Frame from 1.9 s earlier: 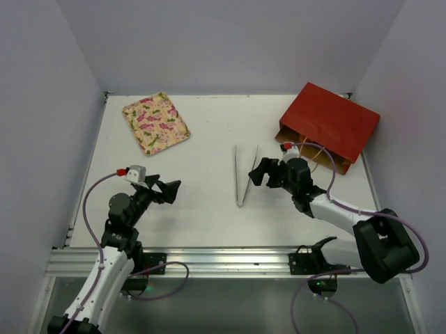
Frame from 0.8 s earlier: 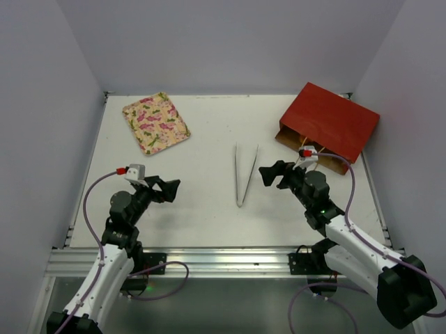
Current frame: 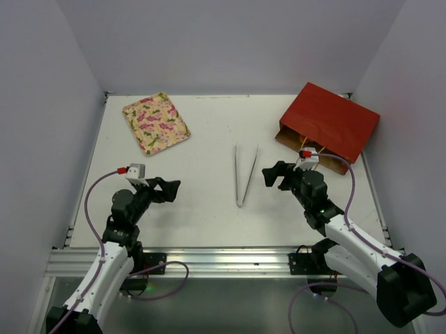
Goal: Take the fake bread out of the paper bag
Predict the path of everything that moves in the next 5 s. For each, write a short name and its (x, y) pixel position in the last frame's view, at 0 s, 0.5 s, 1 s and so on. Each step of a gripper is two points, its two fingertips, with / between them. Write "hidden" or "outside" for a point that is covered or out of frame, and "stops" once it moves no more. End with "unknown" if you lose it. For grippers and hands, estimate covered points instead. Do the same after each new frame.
robot's left gripper: (159, 179)/(179, 181) (156, 177)/(176, 178) (160, 178)/(179, 180) (162, 177)/(180, 181) (181, 179)/(201, 183) (205, 166)/(226, 172) (230, 158)/(252, 164) (234, 165)/(256, 173) (231, 169)/(253, 176) (232, 171)/(253, 178) (232, 174)/(253, 180)
robot's right gripper: (263, 170)/(284, 169) (265, 170)/(286, 170) (269, 170)/(291, 174) (280, 166)/(301, 176) (269, 169)/(292, 172) (275, 169)/(297, 173) (281, 169)/(303, 174) stops

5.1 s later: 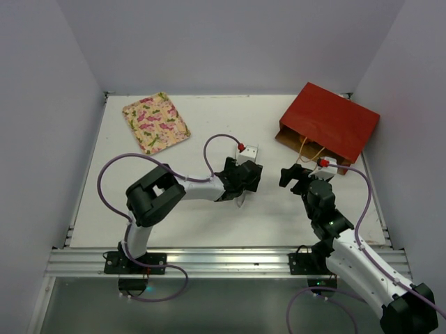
metal tongs: (244, 175) (244, 176) (243, 178) (240, 181) (240, 184) (240, 185) (237, 183) (233, 181) (230, 179) (228, 178) (233, 179)
robot's left gripper: (233, 174)/(253, 179) (235, 176)/(253, 181) (238, 177)/(251, 180) (237, 182)/(245, 184) (235, 186)/(243, 189) (239, 188)/(243, 190) (235, 182)/(239, 183) (230, 179)/(234, 181) stops
robot's right gripper: (283, 169)/(305, 175) (283, 169)/(305, 175) (283, 169)/(305, 175) (283, 169)/(306, 175) (281, 170)/(304, 175) (281, 171)/(301, 175) (287, 167)/(309, 172) (282, 150)/(306, 155) (294, 148)/(311, 153) (296, 147)/(300, 148) (295, 145)/(296, 145)

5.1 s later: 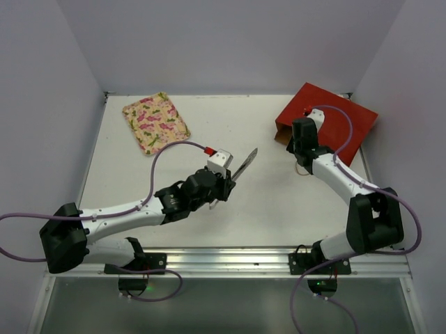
red paper bag: (326, 127) (322, 129) (320, 131) stops
metal tongs: (233, 179) (248, 184) (254, 183) (262, 178) (268, 172) (270, 169) (269, 165) (269, 162) (270, 157) stops
robot's left gripper: (231, 180)/(235, 182) (244, 187)/(249, 190) (246, 187)/(254, 192) (257, 179)/(265, 182) (263, 174)/(271, 175) (262, 173)/(270, 173) (262, 166)/(270, 166) (261, 166)/(269, 165) (263, 159)/(271, 159) (268, 155)/(273, 155) (267, 159)/(271, 158)

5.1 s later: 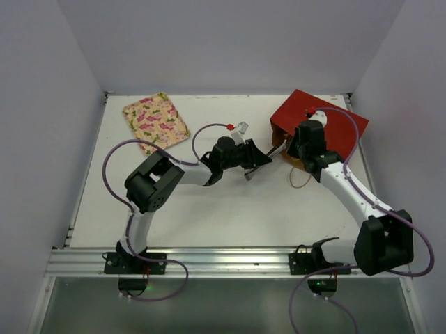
metal tongs: (271, 157) (266, 165) (261, 176) (245, 184) (221, 181) (194, 162) (172, 144) (163, 140) stops
triangular fake sandwich: (298, 145) (298, 153) (295, 164) (278, 169) (249, 160) (215, 139) (189, 123) (177, 123) (171, 124) stops
robot's left gripper: (267, 160)/(271, 160) (264, 167)/(268, 166) (261, 179)/(264, 178) (244, 186)/(247, 186) (218, 189)/(223, 189) (189, 166)/(195, 165) (168, 145)/(173, 143) (159, 144)/(165, 142) (156, 144)/(161, 142) (156, 143)/(164, 140) (155, 143)/(164, 140)
robot's right gripper: (291, 145)/(292, 145) (289, 141)/(290, 141) (290, 139)/(290, 139) (293, 139)/(294, 140) (290, 149)/(291, 149) (286, 154)/(287, 154) stops

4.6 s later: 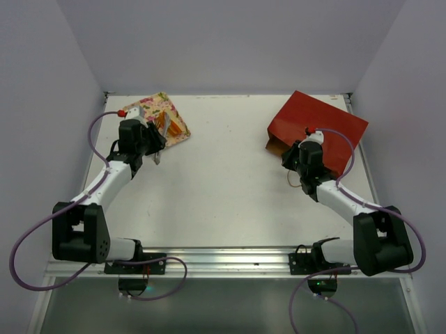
metal tongs: (160, 138) (160, 140) (155, 139) (171, 155) (198, 173) (225, 182) (252, 181) (270, 174) (278, 170) (281, 168) (281, 168)
robot's left gripper: (156, 142)/(164, 139) (154, 145)/(164, 142) (150, 144)/(160, 140) (165, 160)/(174, 157) (192, 176)/(200, 176) (220, 189)/(228, 192) (248, 180)/(256, 186) (263, 172)/(271, 178) (270, 170)/(278, 175) (276, 171)/(280, 174) (277, 172)/(280, 174)
robot's right gripper: (284, 154)/(284, 154) (284, 155)/(284, 155) (284, 155)/(284, 155) (284, 155)/(284, 155) (284, 154)/(285, 154) (288, 151)/(289, 151) (293, 151)/(293, 151) (294, 154)/(295, 154) stops

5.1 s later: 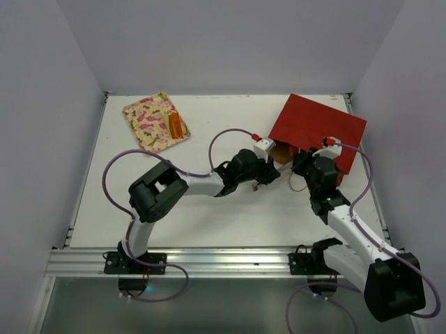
metal tongs: (281, 168) (276, 170) (253, 183) (229, 186) (190, 170) (185, 146) (182, 130) (173, 131) (157, 138) (149, 136) (139, 134)
triangular fake sandwich: (174, 125) (174, 125) (174, 125) (174, 125) (174, 125) (174, 125) (174, 125) (174, 126) (164, 129) (161, 129) (158, 129)
brown fake bread slice: hidden hidden (282, 175) (268, 169) (218, 140) (205, 119) (196, 105) (184, 109) (166, 115) (158, 112) (148, 108)
robot's left gripper: (277, 172)/(280, 174) (270, 174)/(273, 176) (251, 184)/(255, 186) (230, 191)/(233, 193) (188, 173)/(192, 173) (177, 149)/(181, 148) (180, 131)/(184, 130) (170, 133)/(175, 132) (156, 141)/(161, 139) (151, 139)/(155, 137) (134, 135)/(137, 133)

